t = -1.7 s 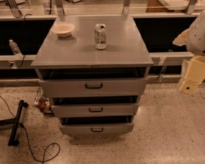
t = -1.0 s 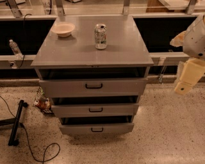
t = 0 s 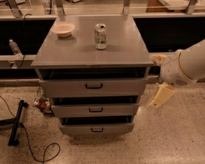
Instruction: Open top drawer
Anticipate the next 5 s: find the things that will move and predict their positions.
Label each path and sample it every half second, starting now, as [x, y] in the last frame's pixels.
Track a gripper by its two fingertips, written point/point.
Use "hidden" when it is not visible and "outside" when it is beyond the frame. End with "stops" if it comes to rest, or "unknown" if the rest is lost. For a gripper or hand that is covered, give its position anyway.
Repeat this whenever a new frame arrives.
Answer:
robot gripper with yellow fingers: [150, 57]/[150, 107] [144, 62]/[143, 107] [138, 66]/[138, 108] [132, 70]/[133, 109] [127, 74]/[129, 110] [124, 73]/[126, 107] [122, 72]/[124, 105] [120, 71]/[122, 102] [119, 73]/[120, 99] [120, 77]/[120, 93] [121, 79]/[120, 91]

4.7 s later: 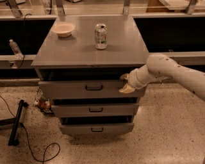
grey top drawer: [93, 84] [93, 85] [94, 86] [94, 87] [94, 87] [93, 88] [93, 90] [93, 95] stops
robot gripper with yellow fingers: [120, 78]/[119, 91] [121, 80]/[121, 91] [122, 81]/[122, 90] [123, 83]/[123, 91] [123, 83]/[123, 96] [125, 85]/[125, 107] [126, 88]/[124, 107] [124, 99]/[125, 109] [123, 102]/[125, 110] [123, 99]/[125, 107] [127, 84]/[129, 104]

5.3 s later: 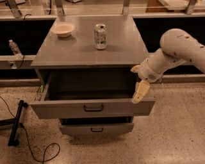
grey top drawer: [93, 94] [93, 94] [93, 94] [93, 95] [93, 96] [93, 97] [93, 100] stops
robot gripper with yellow fingers: [131, 70]/[134, 102] [127, 77]/[128, 94] [123, 85]/[123, 86] [121, 89]/[122, 91] [120, 94]/[121, 96] [119, 99]/[120, 101] [119, 103]/[120, 105] [119, 104]/[120, 106] [123, 95]/[124, 97] [129, 84]/[130, 86] [135, 73]/[136, 75]

